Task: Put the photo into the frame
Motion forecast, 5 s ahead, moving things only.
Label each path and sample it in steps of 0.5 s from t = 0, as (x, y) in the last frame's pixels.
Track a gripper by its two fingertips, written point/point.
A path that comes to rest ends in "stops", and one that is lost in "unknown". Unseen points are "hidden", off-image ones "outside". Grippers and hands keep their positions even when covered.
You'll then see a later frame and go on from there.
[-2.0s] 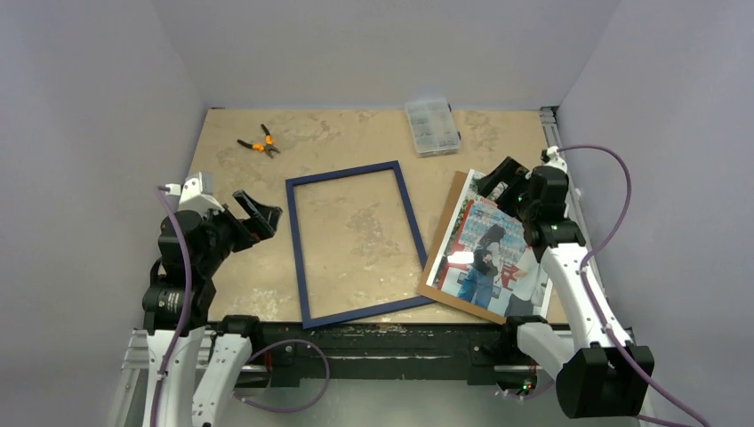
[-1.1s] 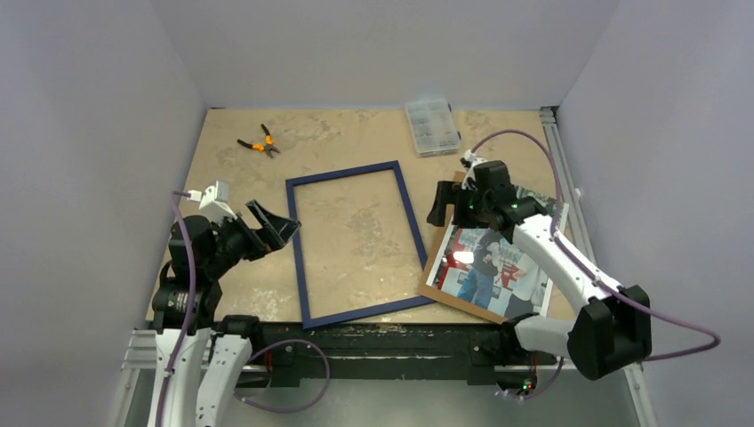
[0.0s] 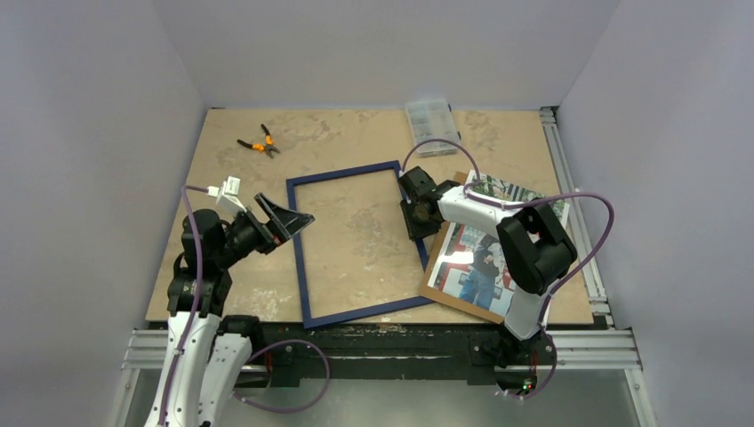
blue and wood picture frame: (356, 242) (352, 234) (344, 230) (335, 239) (334, 242) (333, 242) (330, 241) (329, 239) (329, 239) (333, 236) (344, 227)
robot's left gripper: (295, 228)/(311, 216) (294, 228)/(310, 217) (295, 230)/(311, 218) (298, 232)/(314, 217) (297, 231)/(314, 218) (292, 229)/(310, 220) (295, 238)/(315, 227) (328, 259)/(355, 249) (370, 259)/(401, 257) (381, 270)/(406, 272) (388, 269)/(393, 270)
robot's right gripper: (413, 237)/(420, 236) (408, 237)/(411, 237) (400, 239)/(404, 240) (382, 240)/(396, 242) (387, 248)/(403, 248) (391, 262)/(394, 262) (376, 262)/(401, 262) (393, 247)/(421, 253) (425, 242)/(450, 255) (428, 245)/(453, 258) (426, 248)/(451, 261)

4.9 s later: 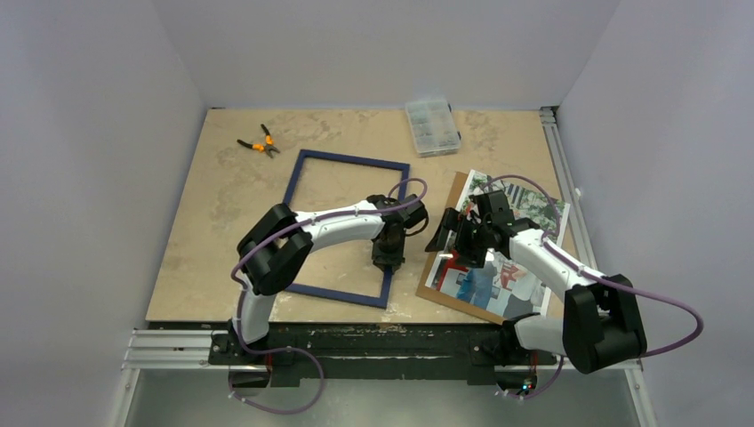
blue and wood picture frame: (343, 228) (348, 222) (352, 223) (354, 224) (358, 223) (370, 221) (372, 222) (368, 220) (360, 219) (351, 222) (325, 221)
robot's left gripper: (388, 271)/(392, 271) (388, 260)/(393, 261) (389, 263)/(394, 265) (386, 262)/(391, 264) (368, 251)/(401, 261) (391, 238)/(424, 256) (389, 237)/(406, 247) (393, 240)/(400, 244) (380, 225)/(388, 228) (353, 222)/(361, 225) (313, 215)/(320, 215)
robot's right gripper: (427, 248)/(451, 261) (417, 227)/(439, 239) (404, 209)/(420, 225) (403, 195)/(409, 205) (412, 192)/(414, 194) (424, 189)/(426, 192) (424, 190)/(426, 194) (418, 185)/(423, 191) (417, 178)/(433, 195) (418, 175)/(429, 189) (419, 181)/(430, 193)

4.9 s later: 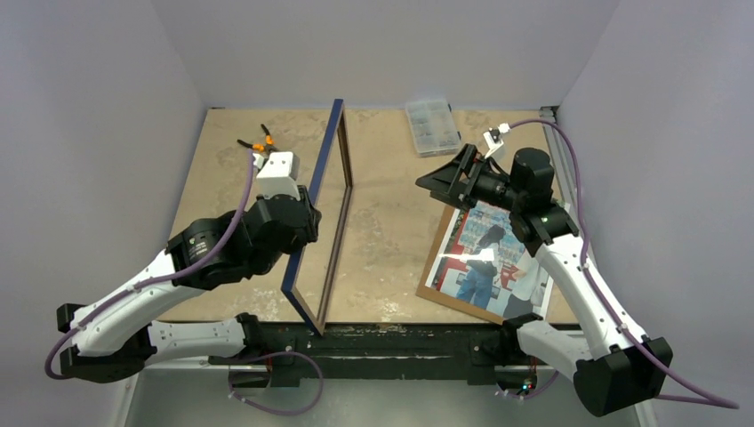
blue and wood picture frame: (323, 221) (344, 226) (351, 222) (351, 219) (348, 220) (344, 226) stops
robot's left gripper: (313, 215)/(320, 215) (321, 217)/(328, 216) (312, 221)/(318, 219) (303, 228)/(309, 226) (296, 237)/(302, 236) (275, 254)/(297, 250) (278, 258)/(303, 254) (283, 243)/(313, 237) (287, 241)/(319, 236) (318, 236)/(349, 234) (388, 246)/(415, 246)
robot's right gripper: (419, 180)/(430, 191) (418, 192)/(431, 203) (421, 206)/(440, 216) (403, 250)/(426, 254) (403, 255)/(412, 256) (400, 255)/(403, 256) (402, 255)/(405, 255) (407, 255)/(409, 255) (400, 249)/(421, 253) (405, 237)/(432, 243) (453, 241)/(479, 259)

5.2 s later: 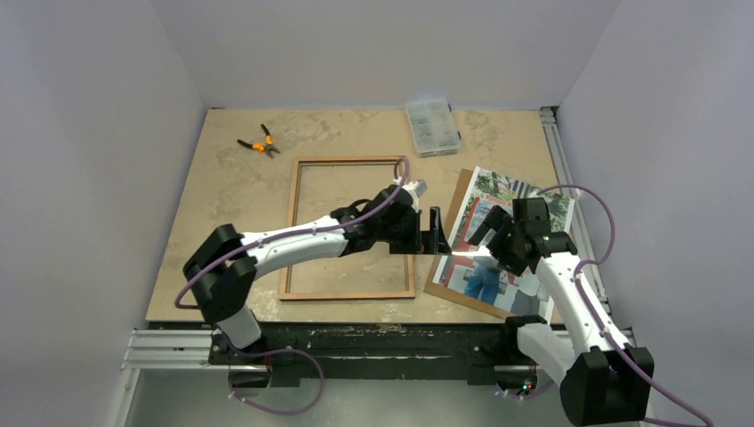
clear glazing sheet: (503, 243) (503, 243) (503, 243) (503, 243) (503, 243) (501, 243) (498, 243) (488, 242) (449, 238) (432, 239) (431, 239)
robot's left gripper: (420, 250)/(449, 251) (424, 253)/(454, 253) (421, 261)/(452, 262) (427, 262)/(456, 261) (433, 262)/(454, 260) (439, 262)/(451, 260) (448, 262)/(450, 261) (438, 260)/(438, 260) (388, 251)/(388, 251) (312, 270)/(341, 257) (310, 264)/(342, 254)
robot's right gripper: (470, 240)/(496, 261) (490, 243)/(513, 268) (485, 247)/(505, 273) (476, 236)/(493, 262) (473, 234)/(490, 260) (472, 234)/(489, 259) (471, 234)/(488, 259) (467, 239)/(485, 262) (465, 233)/(485, 253) (463, 240)/(483, 260) (455, 246)/(473, 264)

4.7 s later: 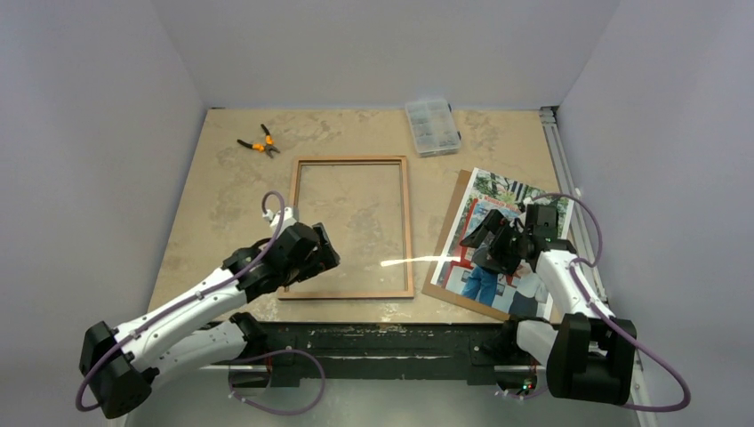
blue and wood picture frame: (349, 228) (349, 228) (349, 228) (349, 228) (349, 228) (349, 228) (349, 228) (350, 229) (359, 237) (363, 242) (364, 243)
clear glazing sheet: (431, 239) (431, 239) (431, 239) (429, 238) (428, 231) (447, 203) (468, 194) (485, 190) (493, 187) (494, 186) (477, 191)
robot's left gripper: (305, 270)/(336, 257) (312, 262)/(341, 252) (324, 267)/(350, 258) (328, 266)/(351, 259) (327, 265)/(354, 256) (335, 264)/(358, 260) (374, 275)/(394, 276) (403, 284)/(418, 286) (418, 296)/(432, 298) (424, 300)/(447, 304) (368, 263)/(392, 259)
robot's right gripper: (461, 242)/(482, 261) (450, 245)/(462, 261) (444, 247)/(448, 253) (433, 246)/(435, 249) (434, 243)/(434, 243) (457, 196)/(457, 196) (481, 185)/(481, 185) (503, 176)/(503, 176) (513, 172)/(513, 172) (514, 172)/(514, 172) (495, 178)/(495, 178)

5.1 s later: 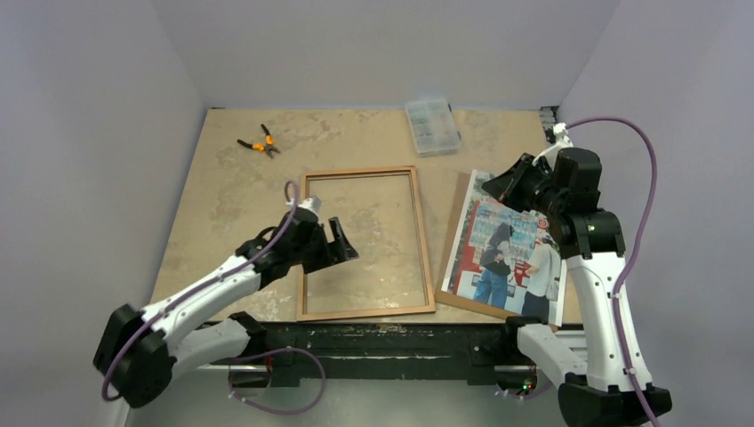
blue and wood picture frame: (364, 243) (364, 243) (364, 243) (370, 240) (378, 236) stops
clear glazing sheet: (470, 193) (439, 210) (432, 208) (432, 208) (431, 207) (420, 207) (410, 206) (403, 206) (400, 208) (394, 208) (385, 207)
robot's left gripper: (332, 262)/(355, 255) (275, 281)/(299, 273) (294, 281)/(307, 277) (308, 273)/(313, 272) (308, 270)/(327, 266) (294, 262)/(321, 253) (297, 271)/(316, 258) (302, 269)/(317, 258) (304, 269)/(312, 264) (307, 266)/(310, 264) (309, 265)/(311, 264)
robot's right gripper: (485, 183)/(485, 183) (458, 200)/(458, 200) (452, 196)/(452, 196) (452, 196)/(452, 196) (452, 196)/(452, 196) (449, 192)/(449, 192) (430, 195)/(430, 195) (420, 201)/(420, 201) (419, 203)/(419, 203) (408, 200)/(408, 200) (395, 204)/(395, 204)

